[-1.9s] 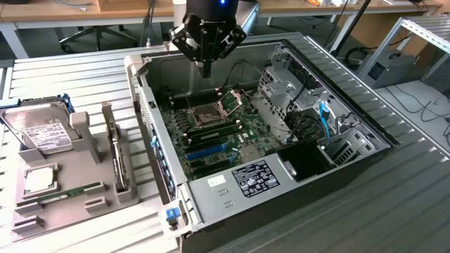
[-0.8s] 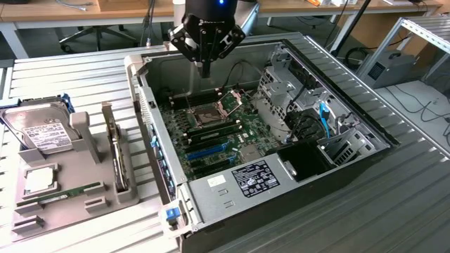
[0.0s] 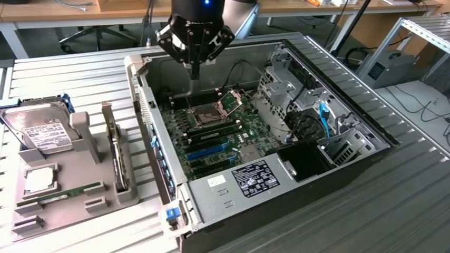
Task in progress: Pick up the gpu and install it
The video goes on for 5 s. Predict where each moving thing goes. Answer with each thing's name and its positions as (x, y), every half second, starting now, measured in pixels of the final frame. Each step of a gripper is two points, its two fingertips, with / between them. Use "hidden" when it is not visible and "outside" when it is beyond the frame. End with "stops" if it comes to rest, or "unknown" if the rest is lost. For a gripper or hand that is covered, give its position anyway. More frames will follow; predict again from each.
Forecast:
gripper: (194, 74)/(194, 74) (190, 75)/(189, 75) (186, 76)/(186, 76) (183, 76)/(182, 77) (180, 77)/(179, 77) (179, 77)/(179, 77) (179, 77)/(179, 77) (179, 77)/(178, 77) (176, 78)/(175, 78) (168, 79)/(168, 79) (161, 80)/(160, 80)

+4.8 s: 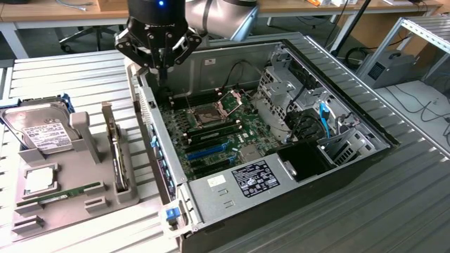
gripper: (164, 80)/(163, 80) (154, 81)/(154, 81) (145, 83)/(144, 83) (137, 84)/(137, 84) (127, 85)/(126, 85) (119, 86)/(119, 86) (112, 87)/(112, 87) (106, 88)/(106, 88) (103, 88)/(102, 88) stops

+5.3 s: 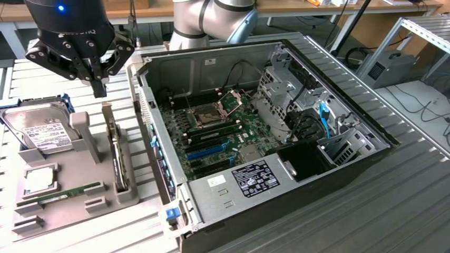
gripper: (101, 92)/(101, 92) (101, 95)/(100, 95) (101, 97)/(100, 97) (101, 100)/(101, 100) (101, 104)/(101, 104) (101, 105)/(101, 105) (101, 105)/(101, 105) (101, 105)/(101, 105) (105, 104)/(97, 106) (112, 103)/(90, 106) (116, 102)/(84, 106)

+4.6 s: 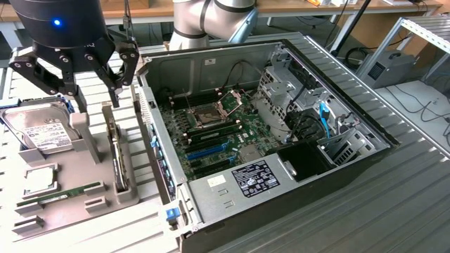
gripper: (114, 102)/(87, 106) (116, 102)/(84, 106) (116, 103)/(85, 108) (117, 106)/(86, 111) (118, 109)/(88, 114) (119, 111)/(89, 116) (119, 112)/(89, 117) (119, 112)/(89, 117) (119, 113)/(89, 118) (120, 115)/(90, 120) (120, 116)/(91, 121)

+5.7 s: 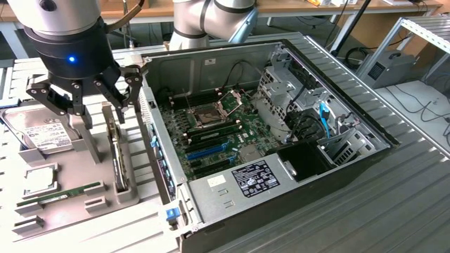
gripper: (121, 118)/(92, 123) (121, 119)/(92, 124) (121, 120)/(93, 125) (122, 121)/(93, 126) (122, 122)/(94, 127) (122, 124)/(94, 129) (123, 125)/(95, 130) stops

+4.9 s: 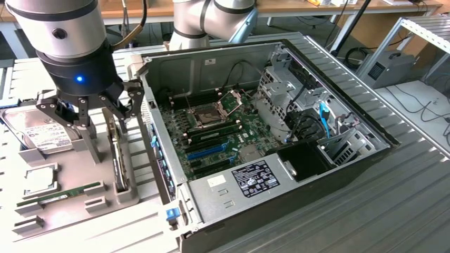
gripper: (124, 128)/(96, 133) (124, 129)/(97, 134) (125, 132)/(98, 137) (127, 140)/(102, 145) (130, 149)/(106, 154) (131, 155)/(108, 160) (132, 156)/(109, 161) (132, 158)/(110, 163) stops

